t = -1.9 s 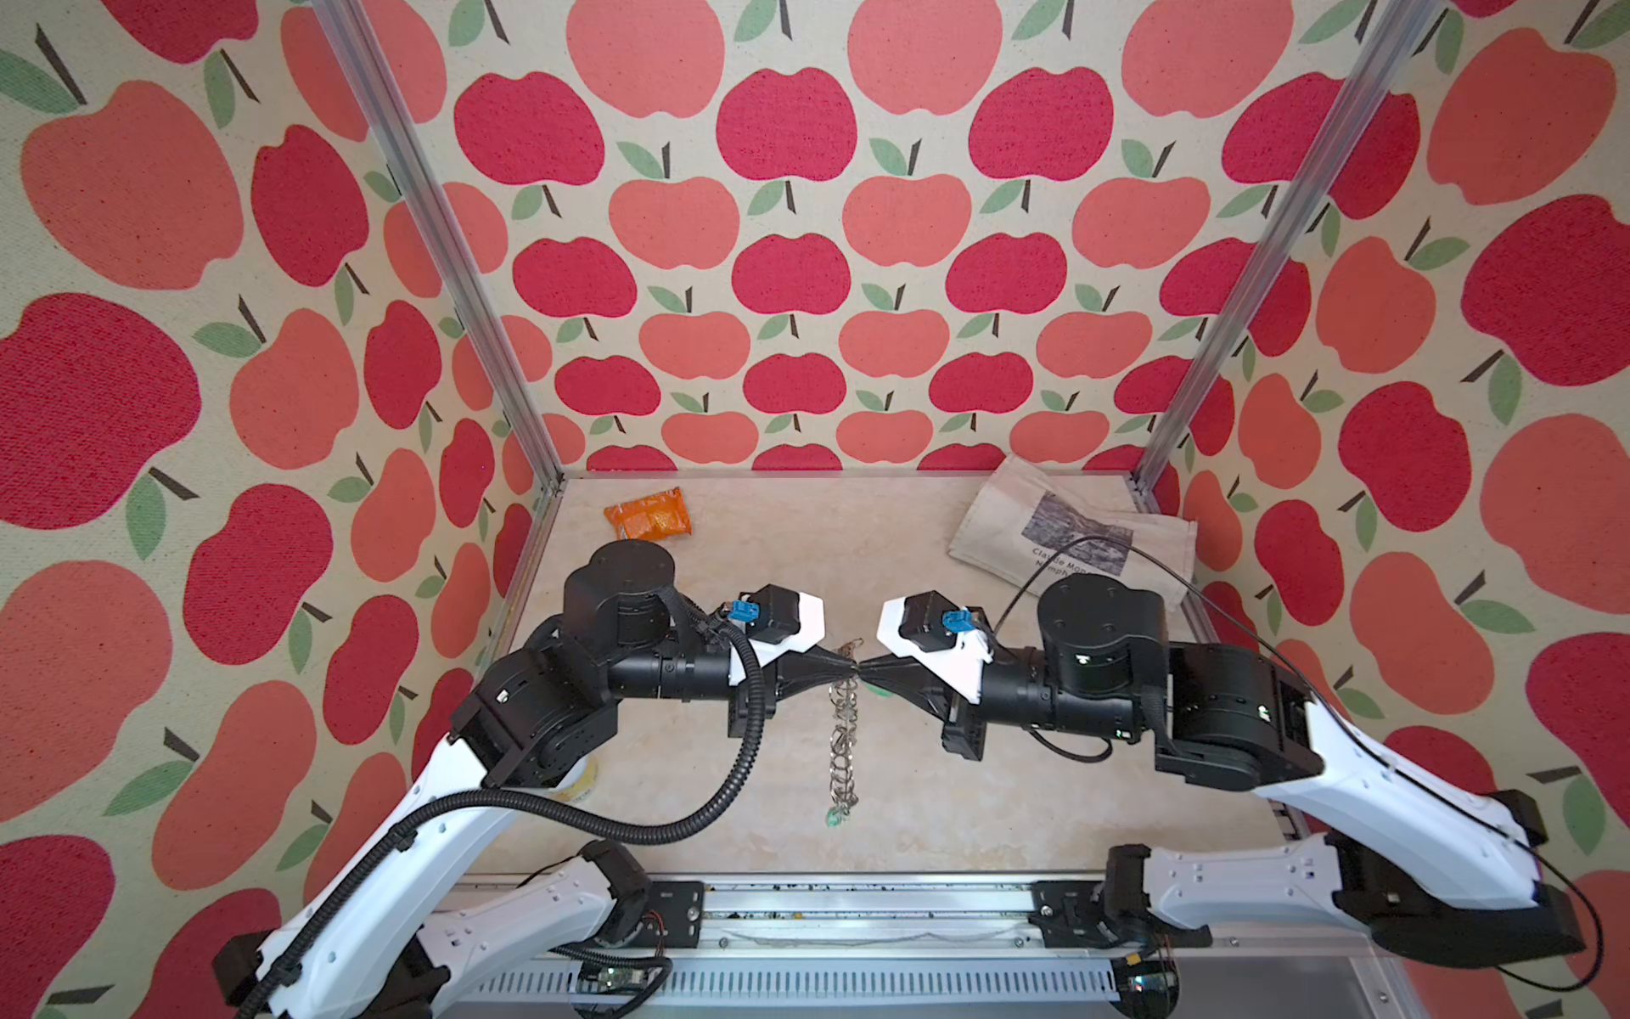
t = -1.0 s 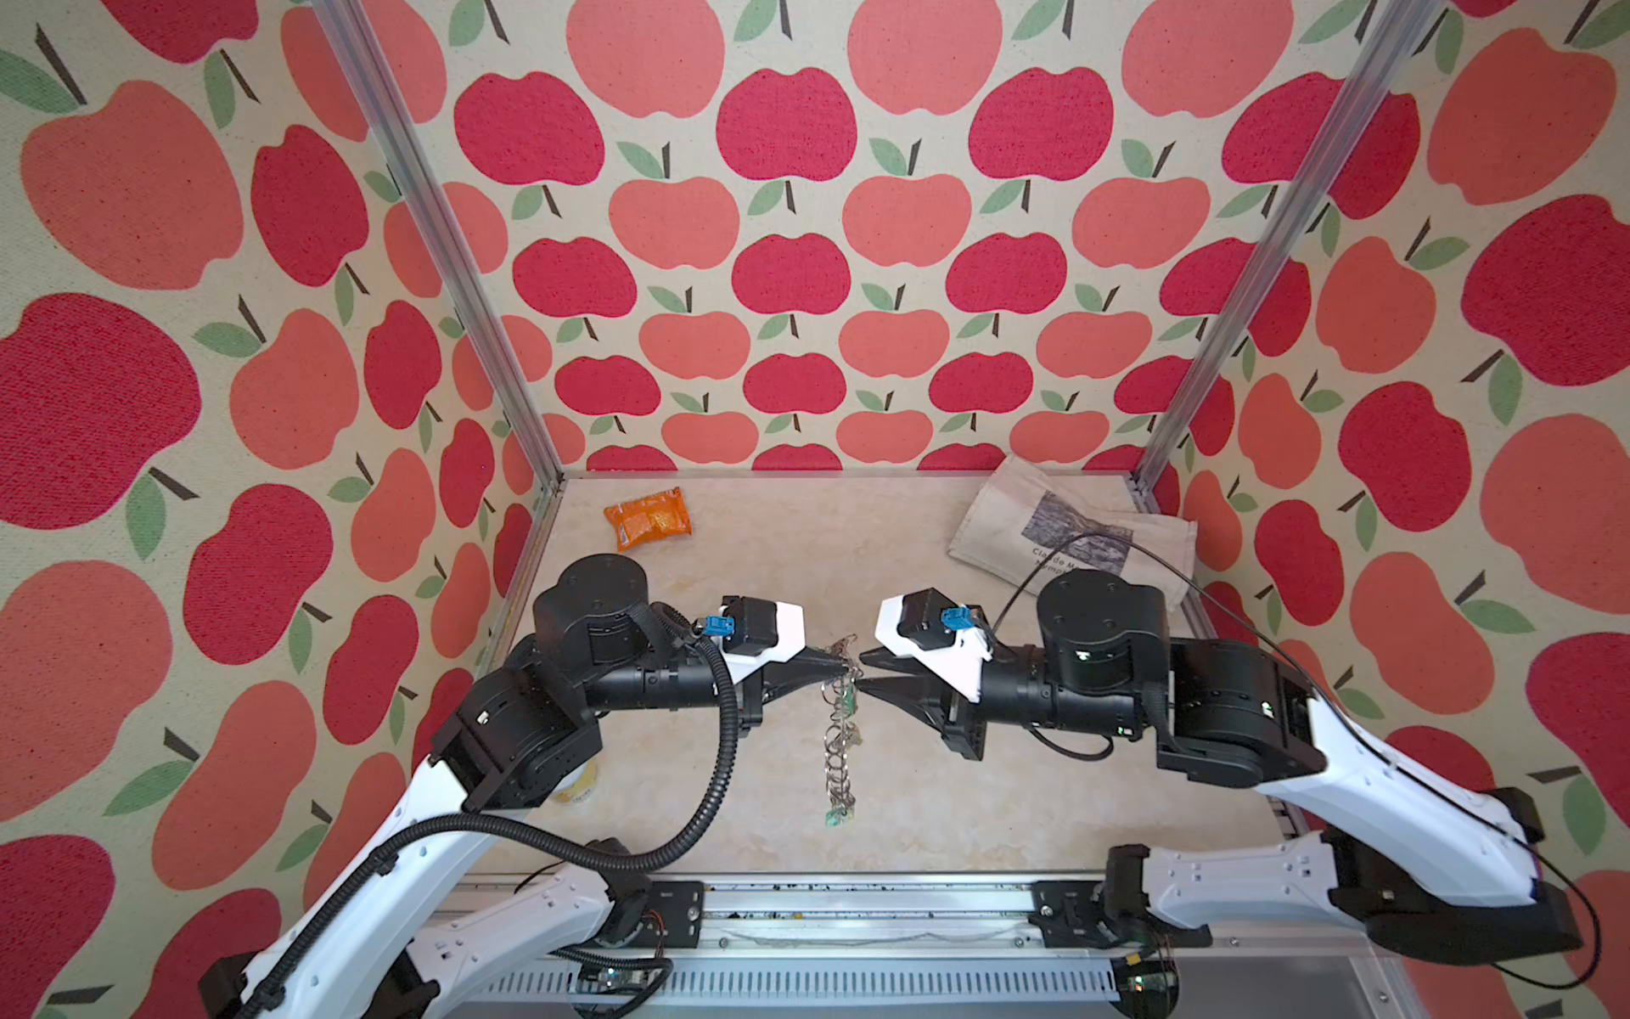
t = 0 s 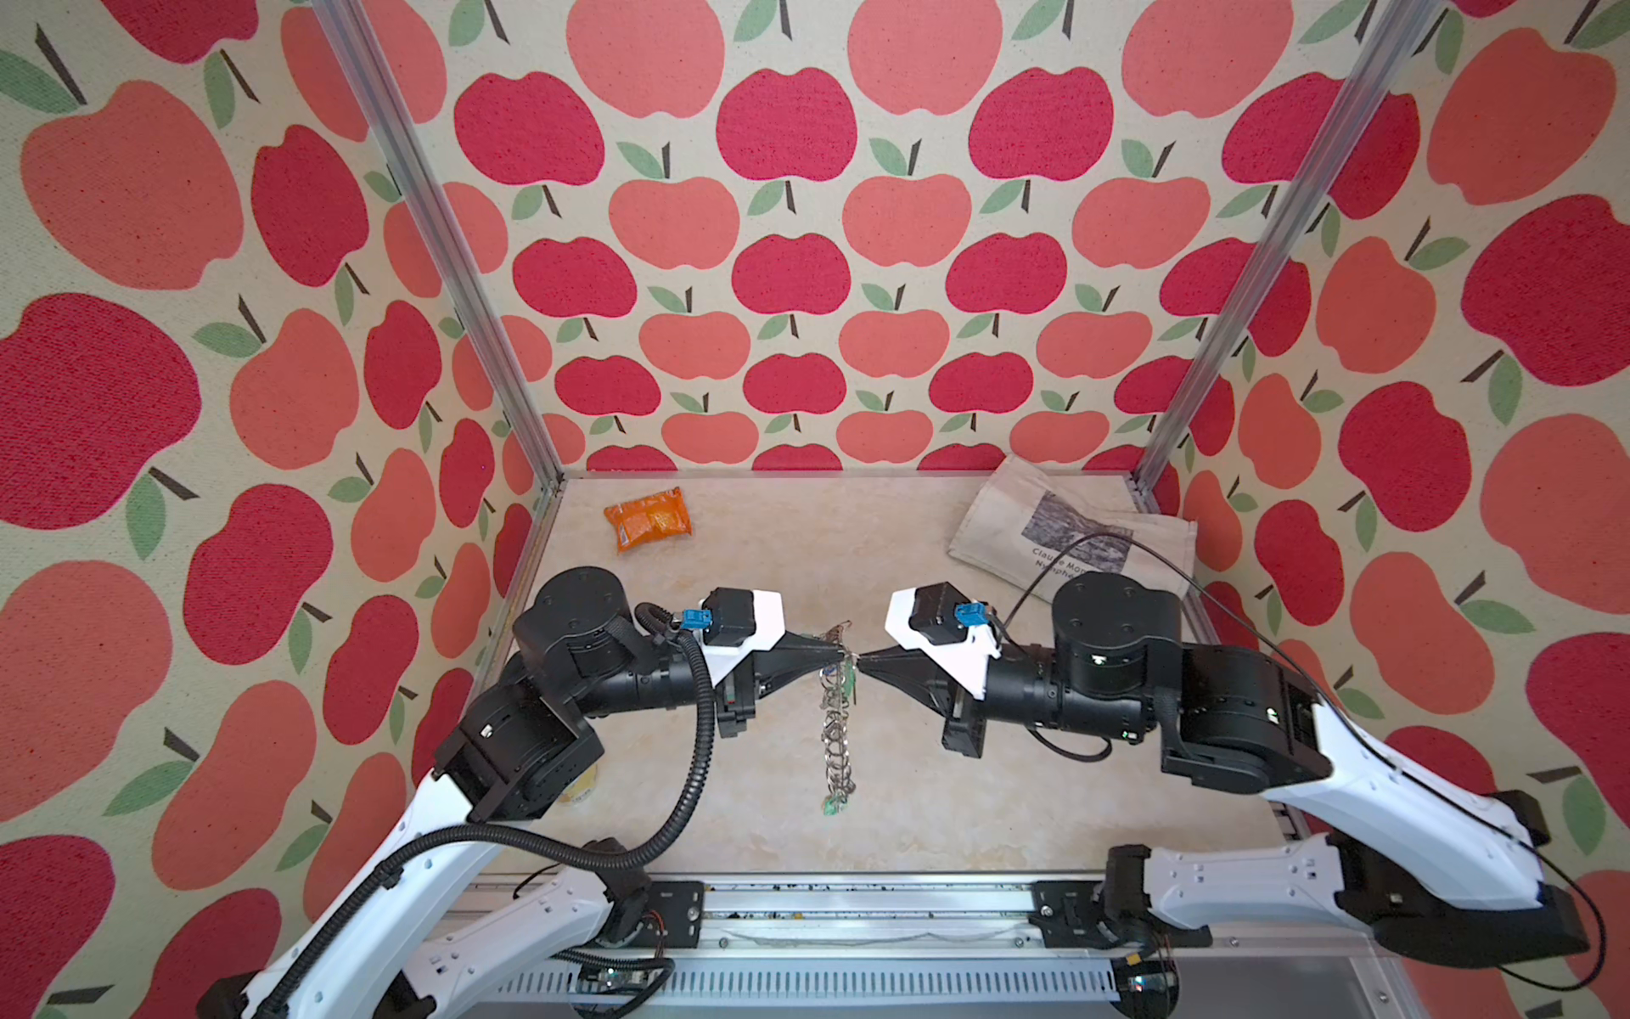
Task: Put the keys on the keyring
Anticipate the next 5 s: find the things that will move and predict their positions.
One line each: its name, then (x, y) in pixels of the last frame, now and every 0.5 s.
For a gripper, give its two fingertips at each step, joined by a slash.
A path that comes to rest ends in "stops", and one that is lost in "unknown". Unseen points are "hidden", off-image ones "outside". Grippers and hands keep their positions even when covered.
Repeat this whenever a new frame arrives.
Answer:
right gripper: (856, 657)/(856, 665) (854, 655)/(854, 663) (847, 657)/(847, 664) (855, 664)/(852, 693) (878, 651)/(869, 693) (870, 619)/(860, 662) (855, 610)/(852, 637) (851, 618)/(849, 647) (844, 622)/(843, 650) (837, 630)/(837, 645) (844, 639)/(844, 646)

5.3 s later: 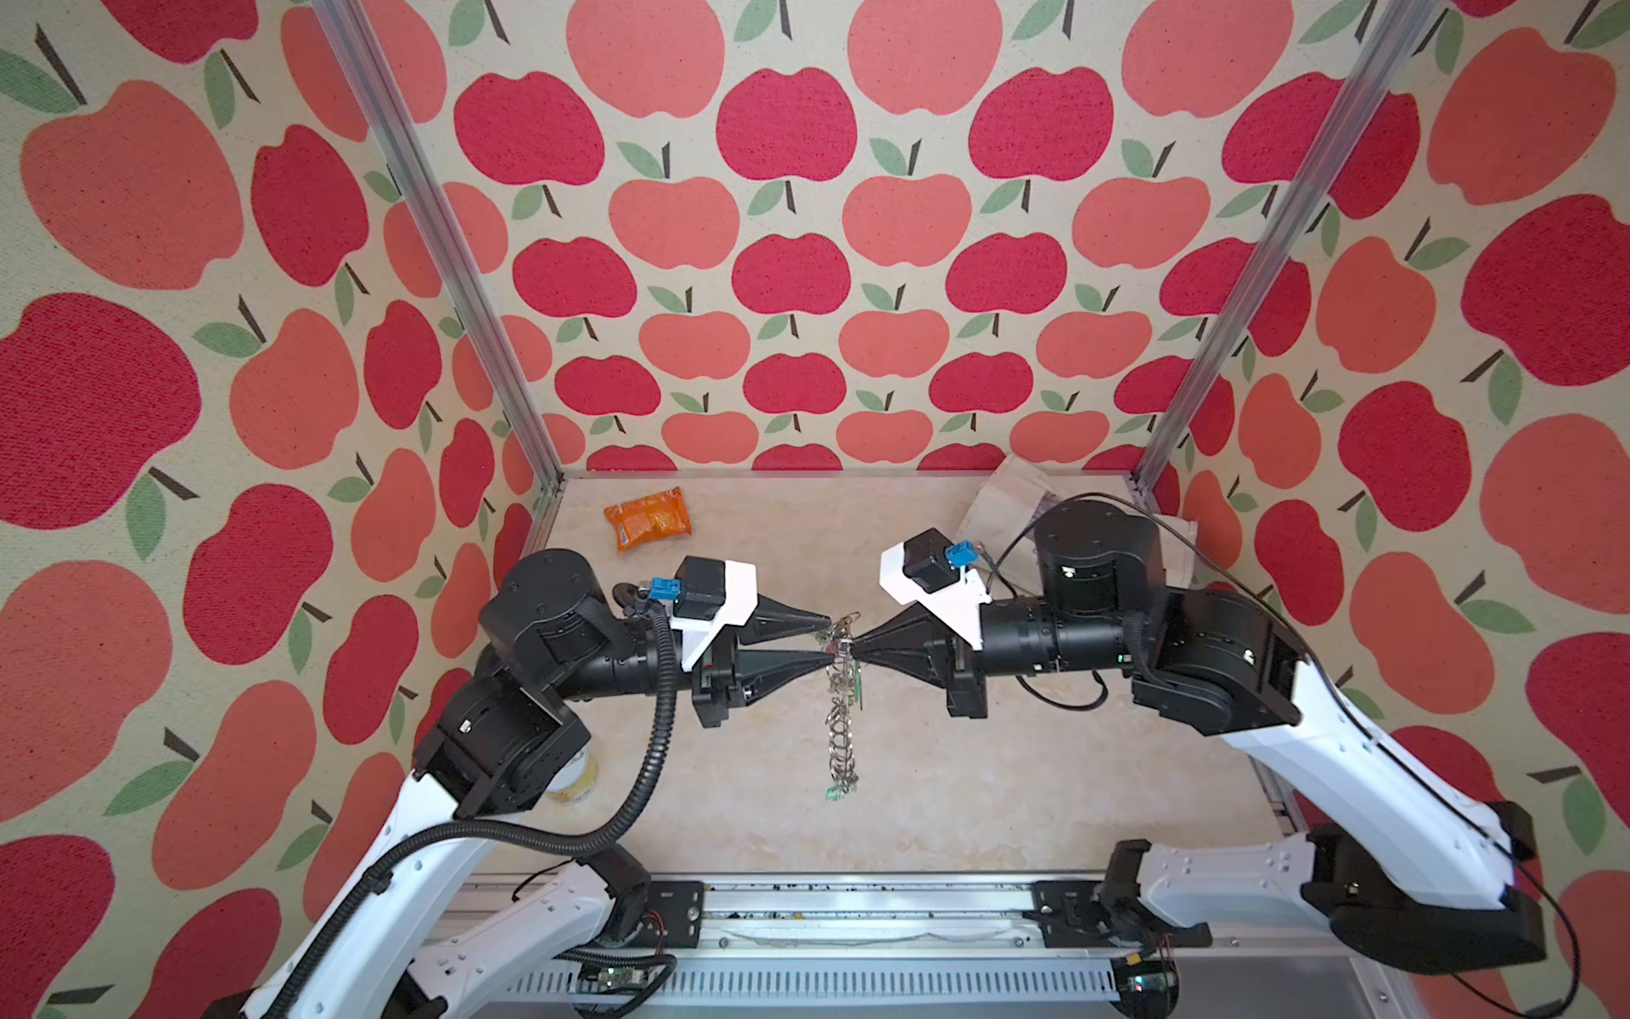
large metal keyring with tagged keys: (843, 706) (843, 722) (846, 729) (845, 728) (841, 719) (840, 706) (832, 703) (820, 691) (811, 680) (823, 673) (826, 673)
key with green tag: (856, 685) (860, 695) (859, 700) (851, 699) (844, 693) (845, 677) (836, 673) (830, 666) (824, 658) stops
left gripper: (830, 619)/(835, 657) (848, 639)/(849, 665) (855, 651)/(855, 664) (853, 655)/(853, 661) (850, 651)/(850, 656) (846, 639)/(846, 644) (839, 632)/(839, 637) (835, 616)/(835, 623) (832, 603)/(832, 609) stops
right gripper: (851, 642)/(851, 650) (855, 654)/(855, 662) (856, 657)/(856, 665) (856, 649)/(855, 668) (855, 641)/(853, 671) (851, 645)/(851, 662) (844, 641)/(844, 648) (836, 631)/(836, 638) (844, 625)/(843, 644) (853, 609)/(850, 643) (836, 597)/(832, 624)

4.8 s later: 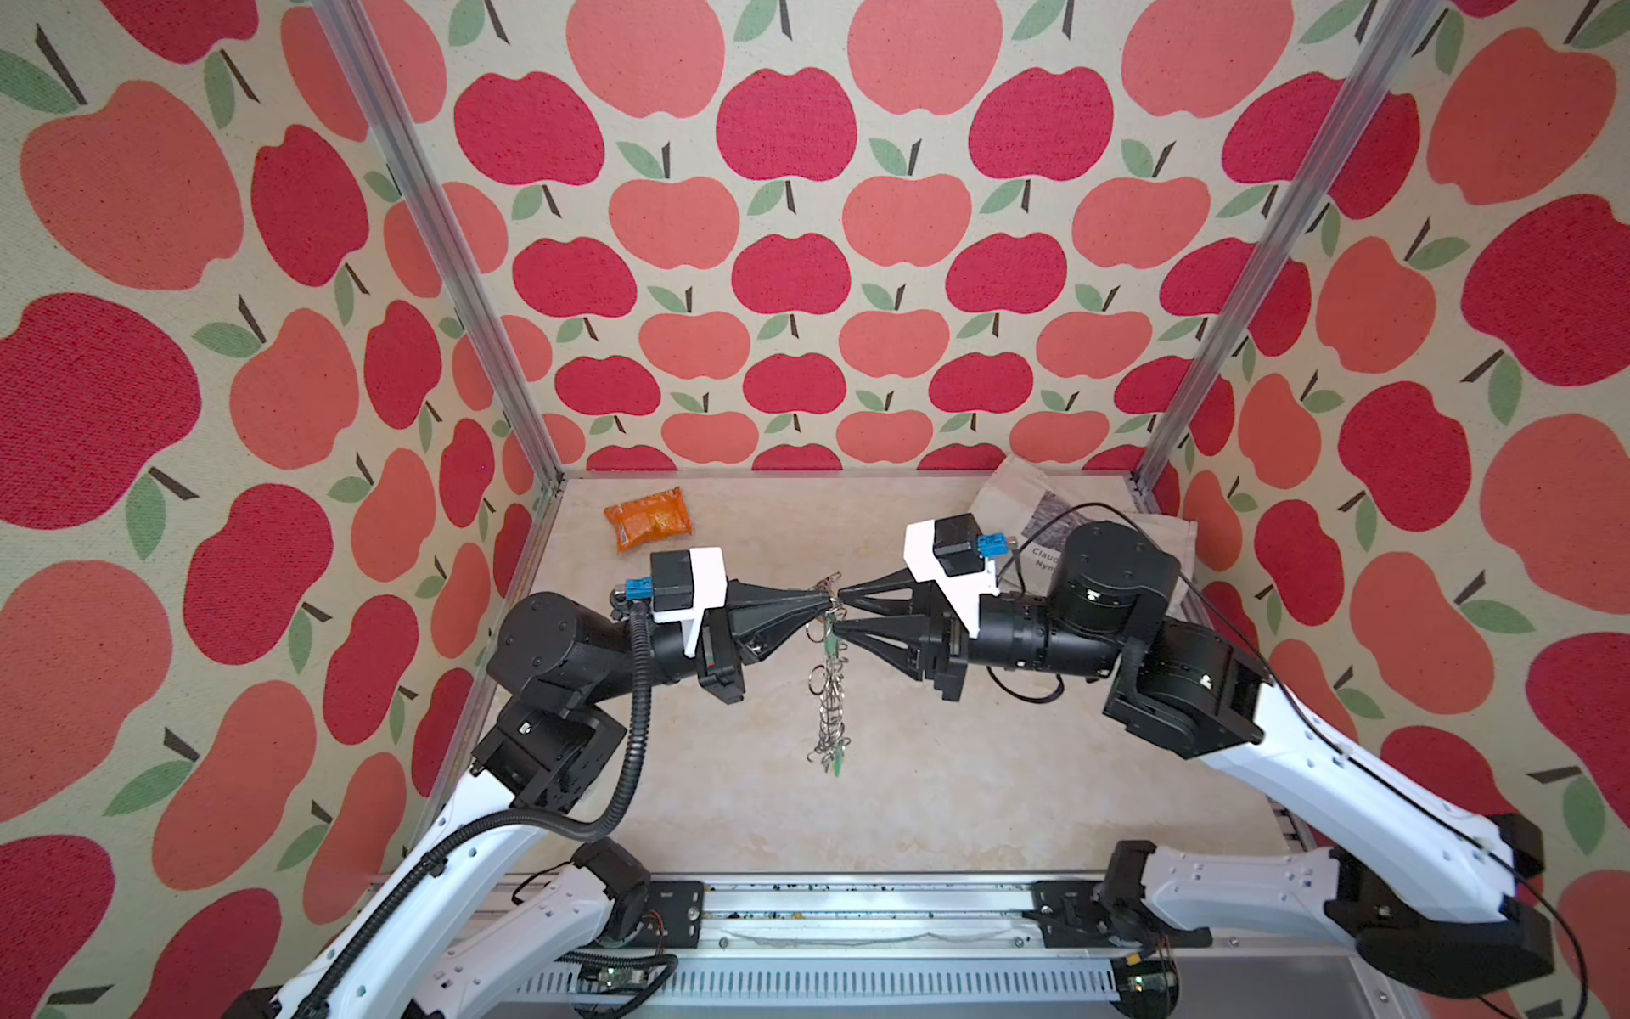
large metal keyring with tagged keys: (828, 673) (824, 674) (820, 690) (853, 685) (861, 711) (858, 701) (866, 695) (868, 698) (863, 703) (846, 698) (850, 680)
key with green tag: (830, 647) (830, 651) (833, 662) (858, 657) (858, 678) (863, 670) (866, 673) (866, 673) (861, 675) (843, 665) (845, 658)
left gripper: (830, 599)/(830, 604) (830, 599)/(830, 606) (833, 594)/(833, 614) (830, 581)/(843, 639) (838, 588)/(853, 647) (858, 619)/(856, 639) (863, 624)/(863, 632) (866, 629)/(866, 634) (866, 632)/(866, 637) (848, 622)/(848, 629) (850, 611)/(850, 618)
right gripper: (838, 594)/(833, 627) (833, 603)/(831, 619) (835, 614)/(835, 622) (856, 624)/(856, 632) (858, 639)/(858, 647) (861, 637)/(861, 645) (861, 637)/(861, 645) (863, 637)/(863, 645) (861, 642)/(861, 650) (861, 616)/(856, 650) (852, 621)/(852, 628)

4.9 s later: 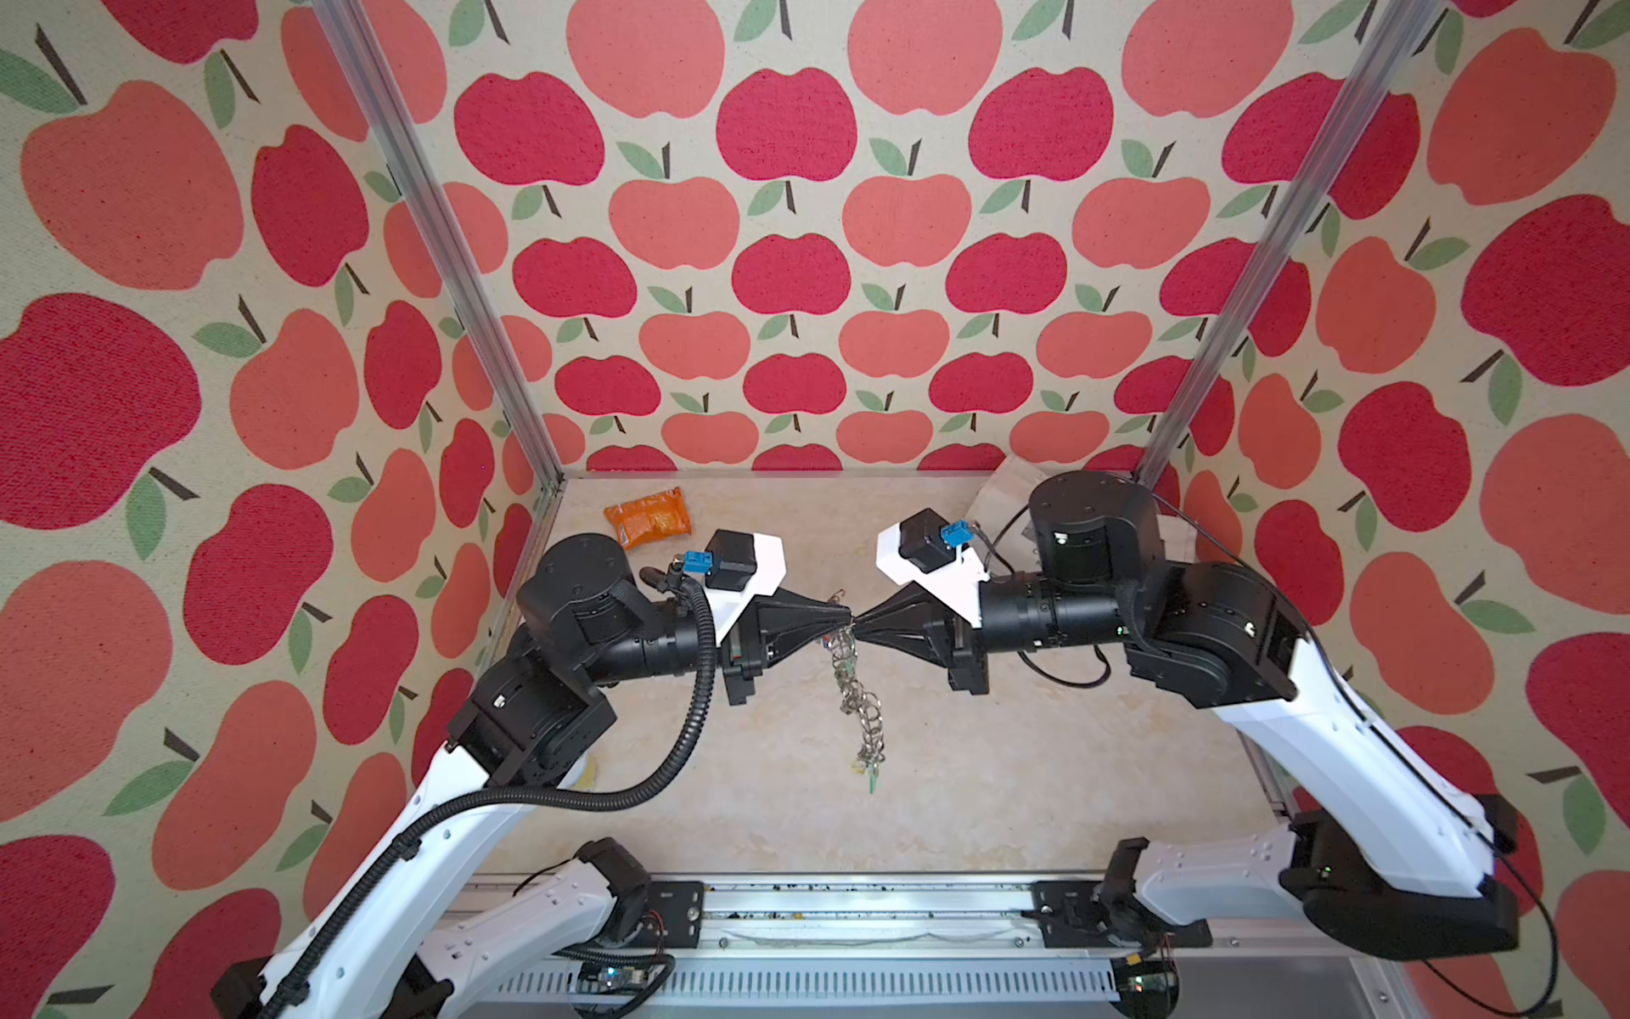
large metal keyring with tagged keys: (853, 680) (837, 680) (831, 673) (824, 667) (816, 664) (800, 641) (821, 651) (834, 647) (818, 645) (806, 648) (822, 660)
key with green tag: (846, 660) (843, 653) (843, 644) (840, 635) (831, 629) (821, 612) (826, 610) (828, 611) (824, 605) (823, 604) (833, 625)
left gripper: (851, 611)/(851, 619) (846, 607)/(846, 615) (843, 597)/(843, 604) (839, 586)/(839, 594) (833, 580)/(833, 587) (813, 557)/(813, 565) (816, 554)/(816, 562) (820, 564)/(820, 571) (820, 566)/(820, 573) (820, 566)/(820, 576) (818, 568)/(818, 586)
right gripper: (853, 622)/(853, 629) (849, 617)/(849, 625) (847, 610)/(847, 617) (844, 602)/(844, 610) (837, 599)/(837, 606) (837, 614)/(833, 639) (848, 572)/(841, 609) (836, 558)/(833, 591) (829, 565)/(828, 584) (827, 572)/(827, 583) (834, 579)/(834, 590)

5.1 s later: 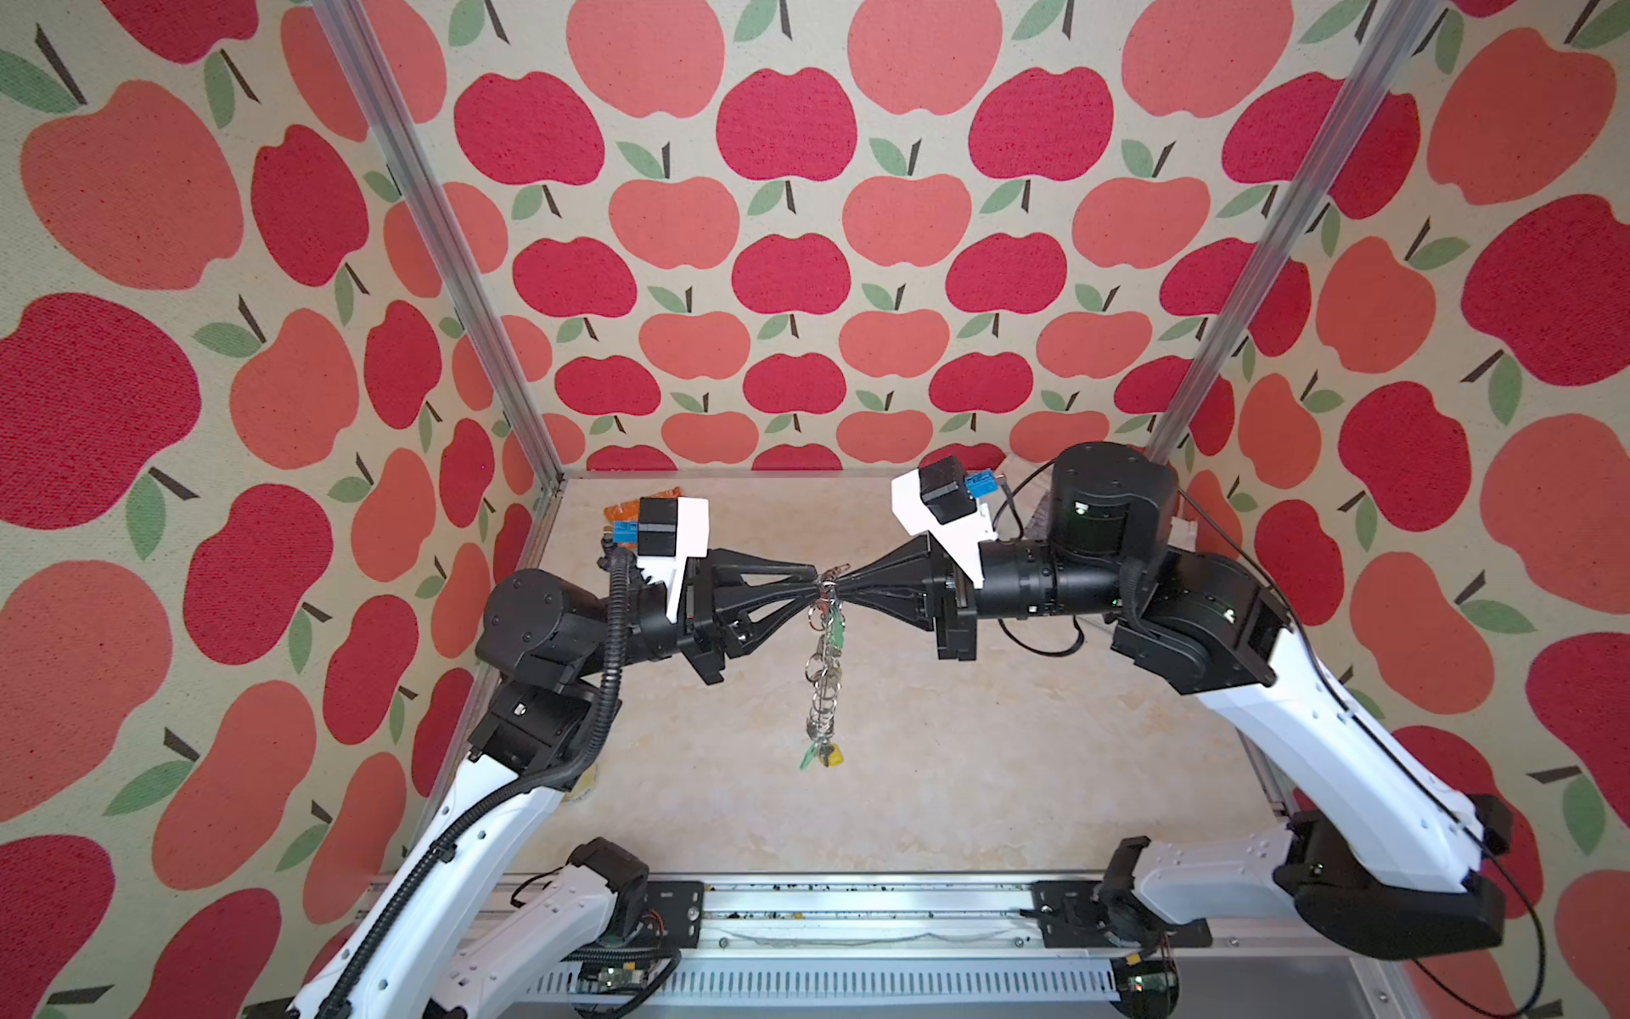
key with green tag: (835, 629) (837, 637) (838, 641) (839, 643) (840, 646) (837, 638) (831, 624) (825, 609) (827, 588) (838, 577) (835, 575)
left gripper: (818, 568)/(818, 588) (818, 579)/(823, 605) (822, 588)/(828, 612) (828, 596)/(832, 613) (835, 603)/(836, 614) (833, 597)/(833, 605) (824, 581)/(824, 589) (815, 566)/(815, 573) stops
right gripper: (835, 581)/(835, 591) (832, 590)/(832, 598) (832, 594)/(832, 603) (834, 594)/(834, 607) (837, 594)/(837, 610) (835, 590)/(834, 615) (830, 584)/(829, 621) (825, 578)/(823, 627) (823, 587)/(820, 608) (829, 578)/(826, 594) (827, 573)/(825, 588)

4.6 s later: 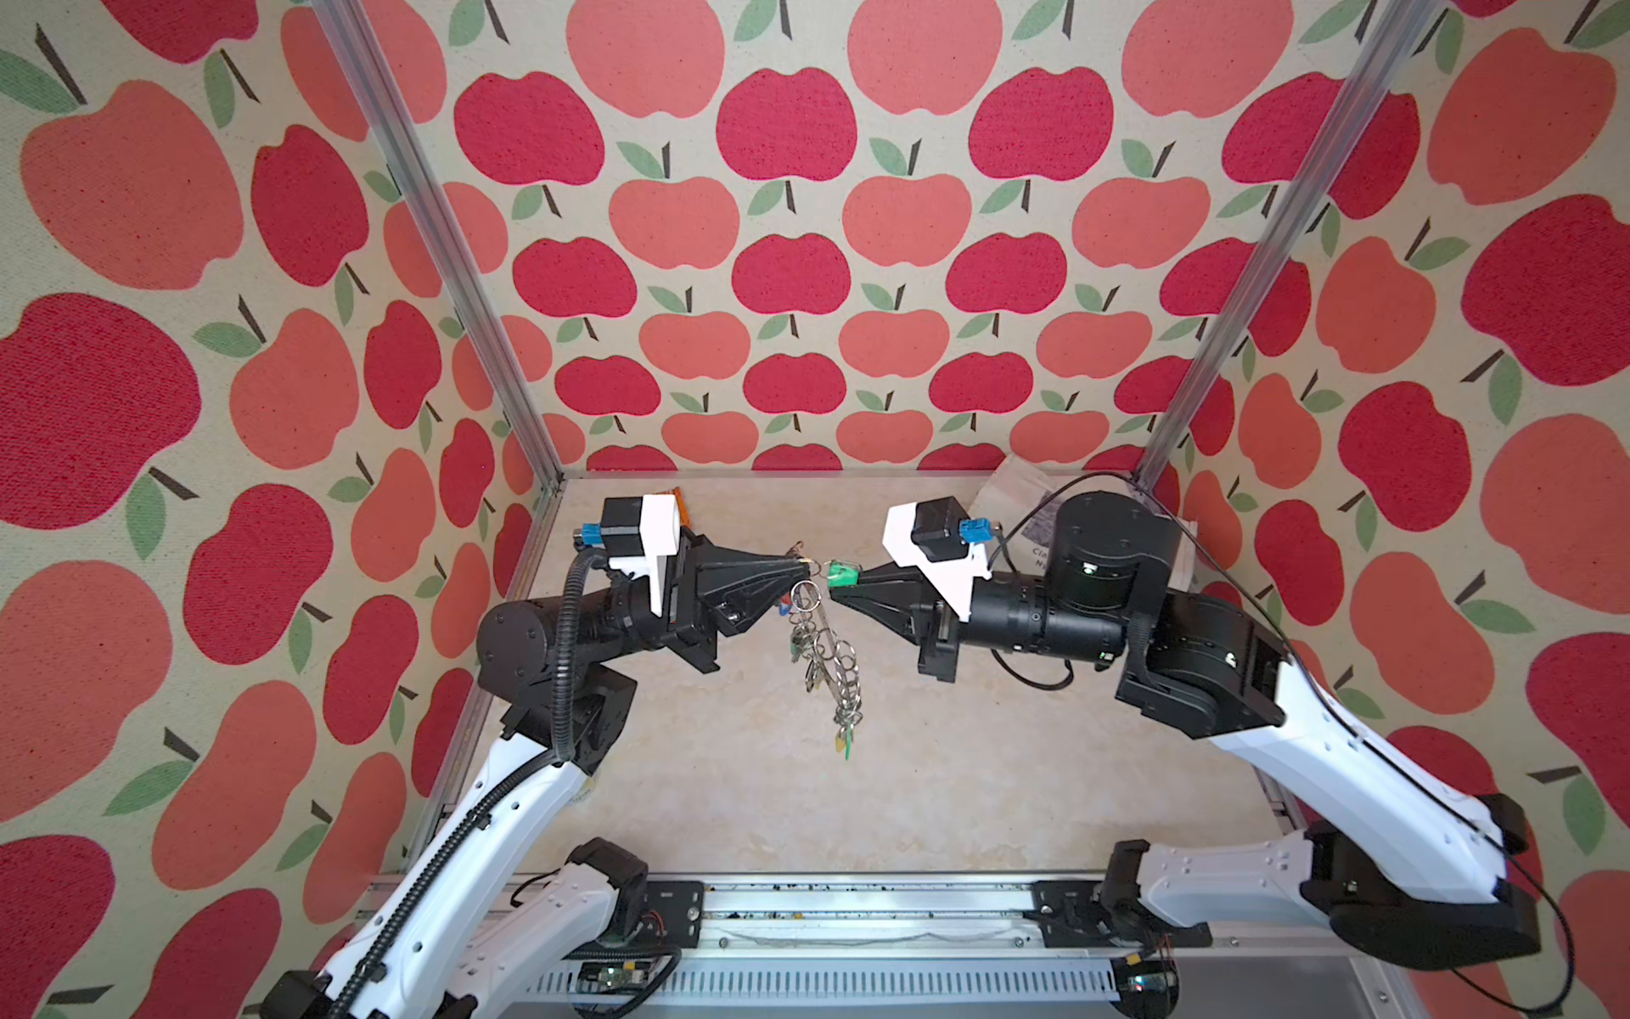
large metal keyring with tagged keys: (823, 650) (819, 654) (816, 659) (819, 661) (844, 646) (820, 668) (787, 678) (788, 713) (829, 741) stops
key with green tag: (840, 576) (833, 575) (826, 573) (827, 571) (819, 580) (799, 602) (782, 622) (813, 687) (875, 744) (919, 764) (919, 764)
left gripper: (810, 563)/(810, 571) (809, 568)/(809, 575) (808, 572)/(808, 580) (813, 581)/(814, 592) (786, 580)/(804, 635) (702, 573)/(759, 610) (652, 604)/(723, 629) (652, 605)/(724, 630) (657, 600)/(728, 621) (653, 596)/(716, 607) (641, 604)/(688, 605)
right gripper: (830, 576)/(828, 591) (826, 572)/(824, 588) (821, 569)/(821, 584) (822, 561)/(825, 573) (816, 567)/(819, 577) (798, 592)/(801, 603) (779, 614)/(782, 624) (816, 676)/(822, 688) (882, 708)/(891, 727) (943, 667)/(952, 698) (997, 613)/(1004, 650)

